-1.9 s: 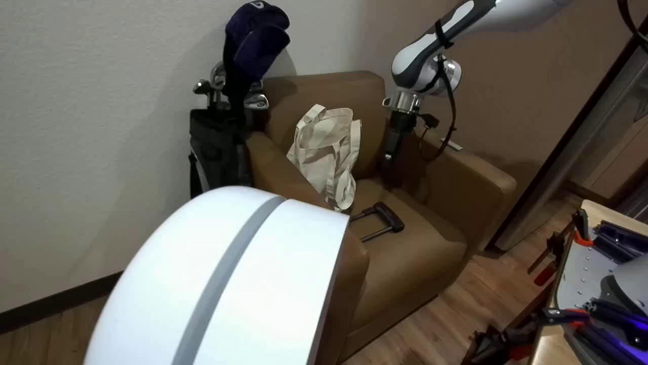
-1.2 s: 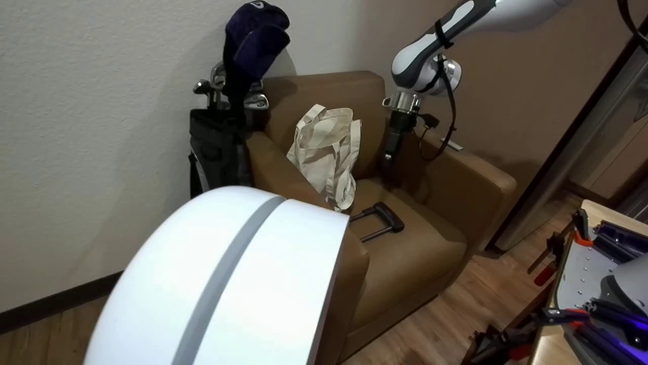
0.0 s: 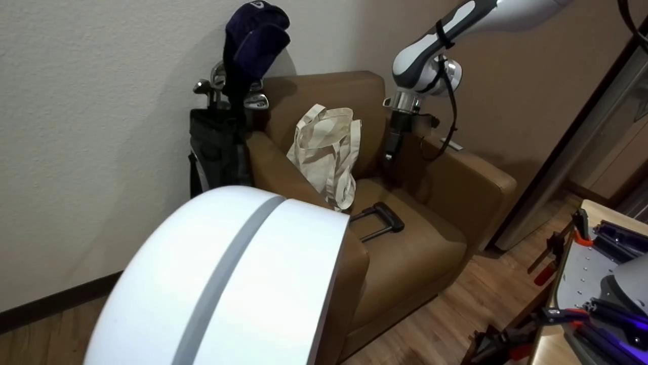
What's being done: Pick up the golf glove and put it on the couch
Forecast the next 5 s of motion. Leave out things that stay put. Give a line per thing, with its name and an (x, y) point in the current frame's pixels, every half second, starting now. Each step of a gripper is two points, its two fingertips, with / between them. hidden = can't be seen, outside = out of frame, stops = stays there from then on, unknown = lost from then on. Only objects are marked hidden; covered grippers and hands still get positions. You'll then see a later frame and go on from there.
navy golf club head cover: (255, 59) (255, 59) (255, 59) (255, 59) (255, 59) (255, 59) (254, 59) (252, 59) (249, 60) (256, 55) (272, 45)
gripper: (392, 164)/(387, 167) (394, 157)/(387, 160) (374, 127)/(362, 136) (378, 88)/(364, 98) (349, 68)/(339, 80) (332, 56)/(319, 67) (292, 29)/(279, 45) (288, 24)/(275, 44) (283, 41)/(275, 53) (279, 41)/(277, 44) (299, 30)/(298, 31)

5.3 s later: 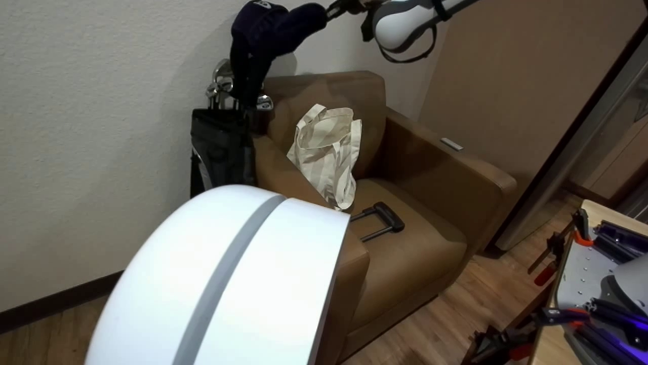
navy golf club head cover: (283, 39) (340, 30) (373, 90) (385, 116) (423, 160) (417, 184) (401, 197) (395, 198) (399, 205) (402, 210) (399, 210)
gripper: (323, 19)/(321, 20) (383, 13)/(381, 13) (404, 65)/(402, 66) (418, 105)/(417, 106) (456, 123)/(455, 124) (436, 145)/(435, 147) (414, 160)/(413, 161) (408, 161)/(408, 162) (425, 173)/(424, 175) (415, 188)/(413, 189) (408, 193)/(404, 194)

